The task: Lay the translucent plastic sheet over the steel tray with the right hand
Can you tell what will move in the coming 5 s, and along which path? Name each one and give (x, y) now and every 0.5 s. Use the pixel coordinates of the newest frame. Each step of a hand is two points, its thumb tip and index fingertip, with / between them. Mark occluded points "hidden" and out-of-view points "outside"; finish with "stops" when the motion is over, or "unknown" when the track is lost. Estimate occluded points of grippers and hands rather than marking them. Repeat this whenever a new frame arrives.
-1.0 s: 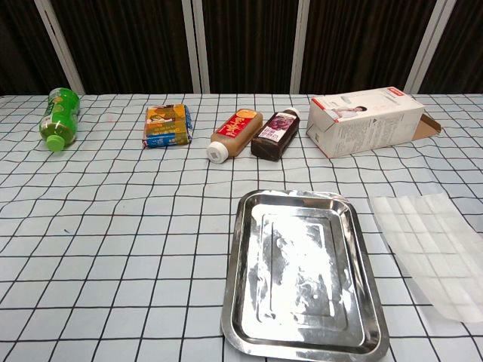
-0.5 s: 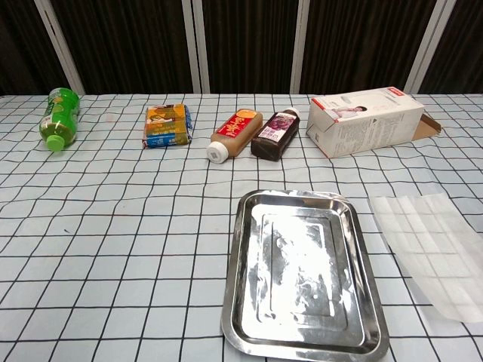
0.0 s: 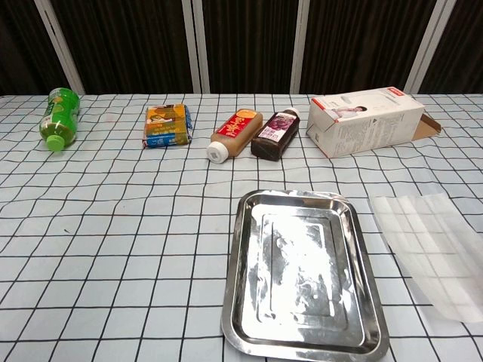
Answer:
translucent white plastic sheet: (443, 256) (443, 256) (443, 256) (442, 255) (433, 245) (421, 219) (396, 210) (348, 244) (318, 258) (310, 260) (318, 278)
five-fingered robot hand: outside outside outside outside outside outside (463, 239)/(469, 233) (423, 273)/(433, 267) (392, 293)/(403, 287) (380, 301)/(391, 296) (380, 305)/(345, 247)

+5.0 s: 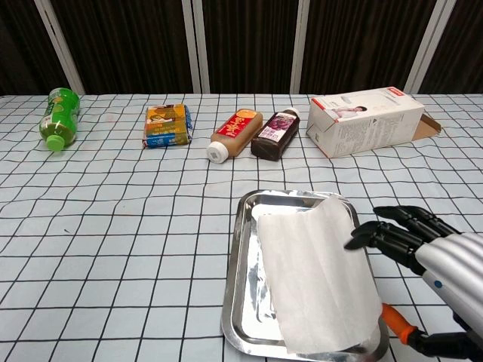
five-fingered robot hand: (380, 305)/(345, 247) (395, 298)/(356, 211) (465, 264)/(420, 184) (478, 261)/(415, 207) (466, 250)/(372, 218) (388, 255)/(313, 232) (355, 282)/(290, 263) (358, 297)/(299, 278) (357, 303)/(300, 283) (353, 304)/(298, 282) (343, 277)/(288, 253)

